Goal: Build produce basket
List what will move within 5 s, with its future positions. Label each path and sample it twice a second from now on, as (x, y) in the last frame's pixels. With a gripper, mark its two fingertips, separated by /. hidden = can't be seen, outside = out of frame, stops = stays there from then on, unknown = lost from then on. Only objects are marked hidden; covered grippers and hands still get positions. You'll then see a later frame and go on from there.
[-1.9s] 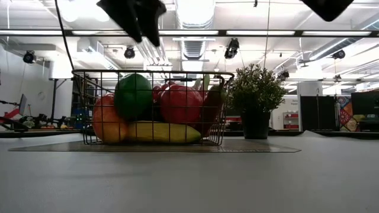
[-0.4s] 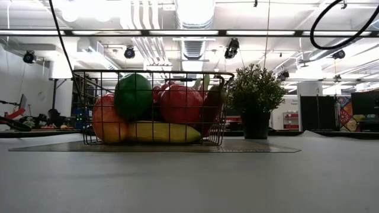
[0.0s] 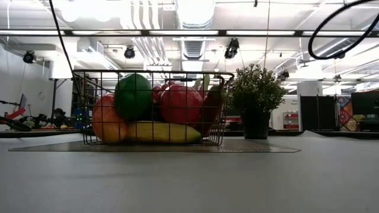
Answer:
red pomegranate: hidden hidden hidden hidden (341, 44) (240, 3) (218, 1) (216, 1) (214, 2) (215, 1) (217, 2)
robot's right gripper: outside outside outside outside (341, 6)/(330, 48) outside/(232, 14) outside/(213, 11) outside/(213, 9) outside/(212, 11) outside/(212, 11) outside/(212, 14)

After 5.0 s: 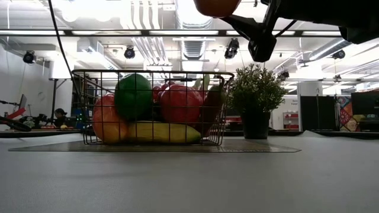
red pomegranate: (217, 2) (219, 3) (219, 5) (326, 83) (351, 99) (362, 110) (374, 109) (333, 111) (295, 114) (275, 114) (254, 115)
robot's left gripper: outside outside (181, 5)/outside (173, 14)/(187, 5) outside outside outside outside (181, 24)/outside (178, 28)/outside outside
robot's right gripper: outside/(212, 14) outside/(212, 14) outside/(227, 6) outside/(230, 32) outside outside/(376, 44) outside/(378, 63) outside/(338, 94) (335, 99)/(293, 105) (282, 98)/(270, 103) (287, 76)/(273, 89)

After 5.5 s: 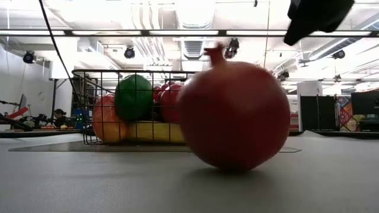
red pomegranate: (234, 115) (179, 115) (200, 117) (152, 119) (144, 120) (143, 120) (147, 120) (165, 115) (173, 91) (182, 67) (160, 49)
robot's left gripper: outside outside outside outside (85, 12)/outside (99, 35)/(78, 18) (93, 65)/(93, 65) (116, 87)/(116, 87) (102, 36)/(102, 35) outside outside
robot's right gripper: (307, 3)/(291, 42) (326, 65)/(282, 78) (270, 80)/(224, 59) (210, 91)/(181, 78) (206, 79)/(180, 70) (232, 42)/(179, 49) (203, 46)/(156, 46) (181, 135)/(148, 108) (181, 117)/(158, 102) (182, 37)/(174, 54) outside/(182, 12)

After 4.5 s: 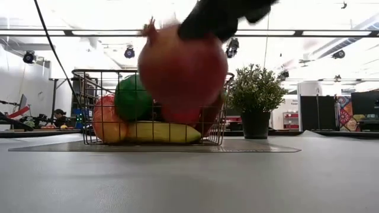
red pomegranate: (182, 67) (160, 49) (139, 50) (111, 75) (110, 80) stops
robot's left gripper: outside outside outside outside outside outside (76, 10)/(76, 10) (35, 41)/(35, 41) (41, 52)/(41, 52) stops
robot's right gripper: (182, 37)/(174, 54) outside/(182, 12) (136, 32)/(154, 46) (109, 56)/(131, 69) (114, 52)/(139, 62) (161, 27)/(175, 36) (225, 37)/(225, 46) (271, 30)/(264, 41) (301, 1)/(290, 14) (296, 8)/(295, 26) (290, 45)/(291, 45)

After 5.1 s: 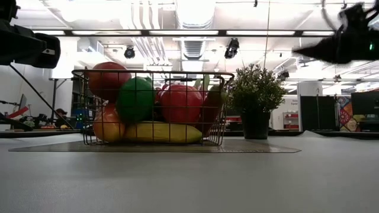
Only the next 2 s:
robot's right gripper: (290, 57)/(289, 55) (289, 67)/(287, 68) stops

